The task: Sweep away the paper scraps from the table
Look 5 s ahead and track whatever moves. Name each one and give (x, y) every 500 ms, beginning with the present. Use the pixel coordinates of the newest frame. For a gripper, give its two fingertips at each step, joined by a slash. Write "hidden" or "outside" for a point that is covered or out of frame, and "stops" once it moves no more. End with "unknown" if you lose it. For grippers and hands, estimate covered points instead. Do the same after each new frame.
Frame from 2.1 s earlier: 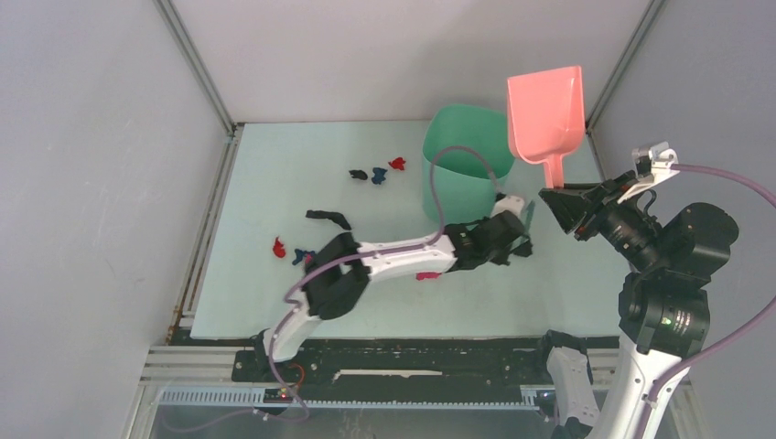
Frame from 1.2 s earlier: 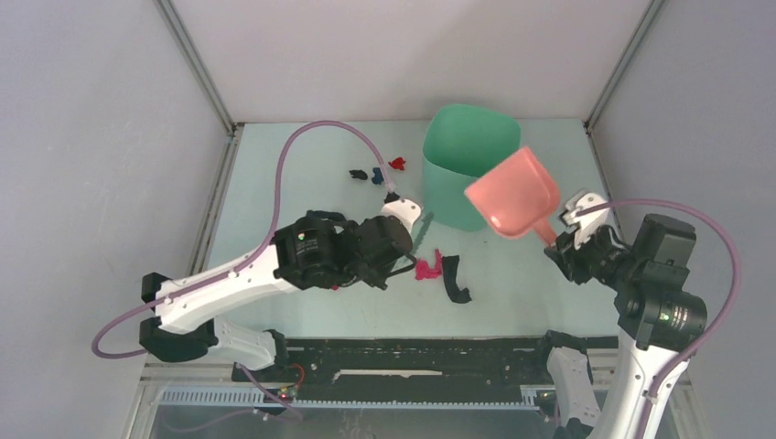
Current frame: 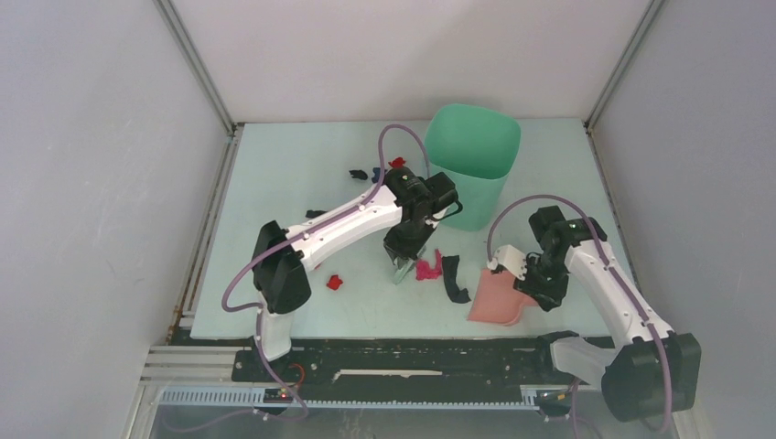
pink dustpan: (500, 298) (482, 291) (466, 285) (456, 298) (464, 295) (457, 288) (427, 281) (427, 287) (438, 293) (438, 297) (423, 301)
green hand brush: (404, 266) (439, 279) (396, 248) (337, 241) (319, 239) (327, 259) (395, 264) (401, 240) (365, 260) (349, 286) (390, 280)
long black paper scrap: (453, 280) (473, 289) (448, 277) (405, 274) (400, 274) (401, 274) (405, 274) (417, 274) (410, 268) (411, 278) (419, 279)
large magenta paper scrap: (428, 267) (465, 281) (439, 275) (425, 276) (424, 276) (424, 276) (426, 276) (438, 273) (434, 281) (433, 283) (426, 280)
small magenta paper scrap: (312, 262) hidden (312, 262) (312, 262) (313, 263) (330, 270) (390, 289) (389, 281) (388, 284) (389, 283) (413, 285)
twisted blue paper scrap: hidden hidden (304, 256) (304, 256) (304, 256) hidden hidden hidden (381, 276) (365, 283) (404, 290)
red paper scrap: (335, 283) (335, 283) (335, 283) (335, 283) (335, 283) (341, 285) (376, 300) (378, 297) (378, 297) (378, 297) (418, 305)
robot's left gripper: (399, 265)/(400, 266) (430, 283)/(430, 283) (381, 257)/(382, 258) (316, 245)/(317, 245) (305, 243)/(306, 243) (329, 267)/(330, 267) (386, 267)/(386, 267) (385, 251)/(386, 251) (352, 271)/(353, 271) (346, 286)/(346, 286) (381, 285)/(381, 285)
robot's right gripper: (545, 307)/(546, 300) (522, 303)/(524, 296) (510, 301)/(512, 294) (498, 309)/(500, 301) (509, 305)/(512, 298) (499, 296)/(501, 289) (471, 290)/(473, 282) (472, 295)/(473, 288) (484, 304)/(485, 296) (484, 303)/(485, 296) (467, 304)/(468, 296)

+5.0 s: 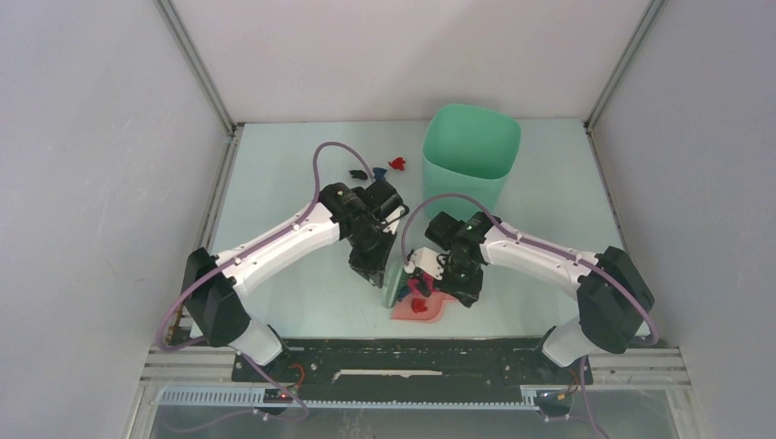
pink dustpan: (423, 301) (418, 280) (419, 262) (421, 256) (422, 254) (419, 251) (413, 243) (416, 208) (442, 138) (486, 129) (505, 125)
green hand brush: (390, 280) (401, 251) (392, 245) (383, 239) (363, 210) (365, 217) (365, 213) (361, 219) (370, 234) (378, 247) (379, 252)
long black paper scrap: (420, 279) (421, 255) (421, 236) (421, 239) (422, 238) (416, 235) (408, 227) (410, 190) (441, 124) hidden hidden
large magenta paper scrap: (426, 280) (435, 260) (439, 250) (435, 242) (439, 241) (437, 239) (429, 228) (432, 192) (464, 129) (498, 123) hidden
small magenta paper scrap: (413, 285) (422, 268) (426, 258) (426, 260) (430, 261) (429, 261) (424, 250) (426, 215) (451, 148) (493, 132) hidden
twisted blue paper scrap: (405, 290) (413, 272) (413, 263) (416, 268) (421, 269) (420, 270) (415, 262) (417, 226) (435, 154) (478, 136) (488, 138)
red paper scrap: (418, 306) (417, 283) (423, 275) (428, 277) (434, 279) (433, 281) (428, 272) (430, 237) (450, 167) (496, 147) (504, 141)
robot's left gripper: (380, 285)/(381, 285) (385, 259)/(386, 259) (373, 256)/(373, 256) (363, 255)/(363, 255) (348, 233)/(348, 233) (355, 239)/(356, 239) (357, 228)/(358, 228) (350, 236)/(351, 236) (359, 254)/(360, 254) (358, 265)/(359, 265) (358, 270)/(359, 271)
robot's right gripper: (467, 304)/(468, 296) (467, 293)/(469, 286) (467, 283)/(469, 275) (466, 279)/(468, 271) (470, 281)/(472, 273) (472, 283)/(474, 275) (466, 270)/(467, 261) (473, 242)/(474, 233) (486, 177)/(491, 170) (541, 154)/(548, 147) (569, 132)/(574, 122)

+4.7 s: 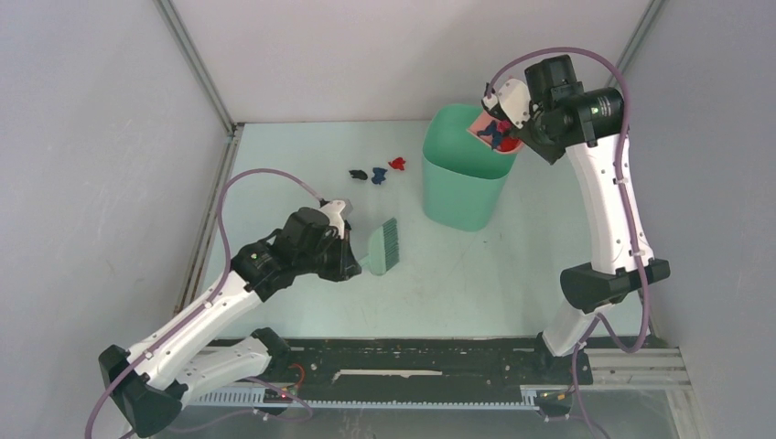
pink dustpan: (498, 130) (509, 122) (524, 99) (498, 154) (466, 228) (465, 273) (468, 285) (473, 281) (477, 274) stops
green hand brush: (380, 250) (379, 253) (378, 257) (371, 209) (363, 152) (373, 156) (382, 172) (368, 183) (355, 150) (368, 172) (361, 211)
long black paper scrap: hidden (464, 131) (459, 164) hidden hidden hidden hidden hidden hidden hidden hidden
red paper scrap: (396, 164) (396, 164) (396, 164) (396, 164) (396, 164) hidden hidden (387, 182) (387, 182) (387, 182) hidden
robot's left gripper: (359, 269)/(359, 269) (358, 270)/(358, 271) (356, 275)/(356, 275) (350, 258)/(351, 258) (357, 182)/(358, 182) (386, 154)/(386, 154) (387, 175)/(387, 175) (362, 216)/(362, 216) (352, 175)/(353, 175) (377, 176)/(378, 176) (359, 236)/(359, 236)
robot's right gripper: (552, 152)/(559, 144) (567, 126)/(570, 116) (570, 111)/(570, 101) (572, 93)/(576, 82) (525, 220)/(528, 210) (516, 308)/(517, 299) (515, 313)/(517, 304) (520, 310)/(522, 302) stops

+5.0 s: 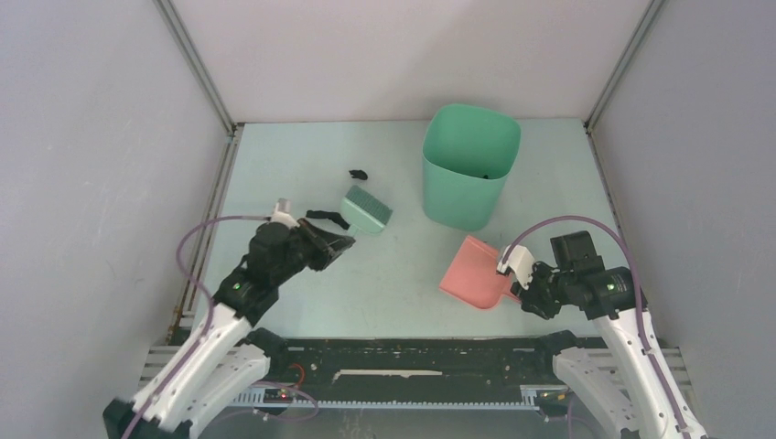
pink dustpan: (479, 274) (479, 268) (475, 271) (471, 275) (471, 278) (476, 289) (462, 290) (452, 286) (465, 285) (476, 284) (470, 281)
green hand brush: (363, 213) (330, 167) (354, 151) (386, 181) (404, 218) (363, 214) (380, 240) (402, 252) (392, 237) (384, 224) (404, 241)
red paper scrap: hidden (381, 211) (381, 211) (394, 232) (409, 256) (409, 256) (418, 262) (435, 271) (462, 283) (488, 295) (482, 292)
crumpled blue paper scrap: hidden (364, 204) (364, 204) (377, 224) (392, 247) (392, 247) (404, 254) (423, 264) (448, 275) (471, 285) (466, 283)
small black paper scrap: (358, 175) (358, 175) (358, 175) (385, 206) (416, 242) stops
robot's left gripper: (351, 240)/(352, 239) (326, 176)/(326, 175) (353, 149)/(354, 149) (355, 192)/(355, 192) (393, 242)/(394, 243) (357, 221)/(357, 221) (365, 250)/(366, 250) (395, 273)/(396, 274) (383, 249)/(383, 249) (379, 226)/(380, 226) (402, 248)/(402, 248)
robot's right gripper: (523, 306)/(527, 298) (524, 301)/(527, 294) (518, 305)/(521, 298) (514, 301)/(517, 293) (517, 304)/(520, 296) (525, 308)/(527, 300) (508, 309)/(510, 302) (490, 301)/(493, 294) (500, 294)/(503, 287) (523, 309)/(527, 302) (516, 305)/(520, 297)

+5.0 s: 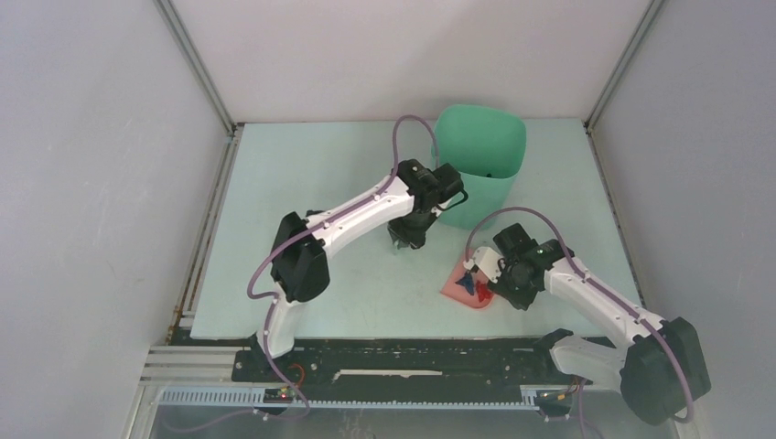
pink dustpan: (470, 281) (466, 280) (466, 270) (469, 243) (481, 158) (519, 89) (527, 86) (532, 88) (504, 162) (464, 269) (461, 293)
green hand brush: (401, 240) (447, 262) (416, 243) (379, 233) (368, 226) (360, 222) (355, 218) (347, 210) (324, 220) (302, 245) (317, 251)
red paper scrap: (483, 292) (480, 292) (481, 285) (484, 262) (492, 183) hidden (520, 106) hidden hidden hidden hidden
crumpled blue paper scrap: (466, 283) (466, 286) (467, 284) (471, 266) (478, 185) (501, 115) hidden hidden hidden hidden hidden
small black paper scrap: (417, 239) (463, 277) (456, 274) (456, 255) (465, 171) (494, 111) hidden hidden hidden hidden hidden
robot's left gripper: (399, 246)/(400, 247) (430, 269)/(431, 270) (407, 246)/(408, 247) (360, 261)/(360, 261) (355, 252)/(356, 252) (346, 250)/(347, 250) (341, 248)/(342, 248) (339, 249)/(340, 249) (300, 235)/(301, 235) (285, 248)/(286, 248) (298, 260)/(298, 260)
robot's right gripper: (517, 305)/(520, 298) (511, 303)/(515, 296) (509, 299)/(513, 292) (520, 279)/(523, 270) (529, 203)/(535, 194) (571, 120)/(576, 111) (578, 109)/(579, 100) (586, 105)/(588, 96) (571, 146)/(577, 137) (514, 304)/(516, 296) (507, 310)/(509, 303)

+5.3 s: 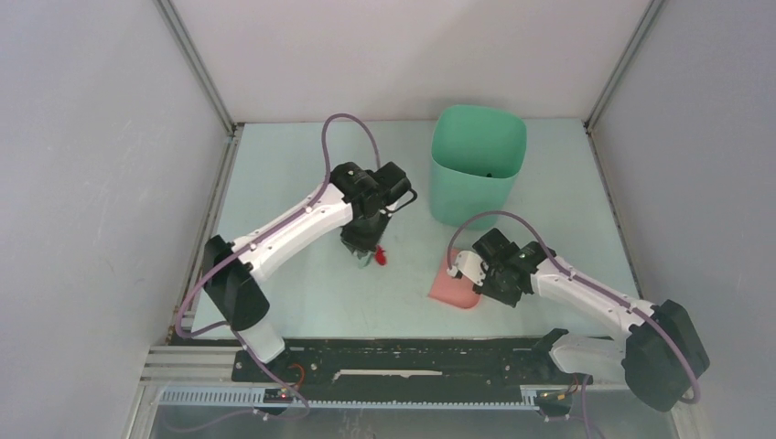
green hand brush: (365, 253) (358, 208) (338, 211) (347, 229) (407, 257) (410, 248) (379, 247) (420, 266) (419, 235) (401, 229) (363, 262)
red paper scrap: (380, 255) (398, 252) (398, 252) (398, 252) (421, 278) (422, 279) (422, 279) (438, 291) (457, 296) (459, 288) (474, 303)
long black paper scrap: hidden (329, 218) (334, 220) (354, 225) (415, 261) (417, 263) (417, 263) (440, 277) (434, 252) (428, 246) (422, 264)
robot's left gripper: (358, 254)/(359, 255) (344, 213)/(345, 214) (314, 211)/(315, 212) (349, 234)/(349, 235) (390, 264)/(391, 264) (389, 258)/(389, 258) (368, 249)/(369, 250) (409, 269)/(410, 270) (397, 243)/(398, 244) (382, 243)/(383, 244) (358, 262)/(358, 263)

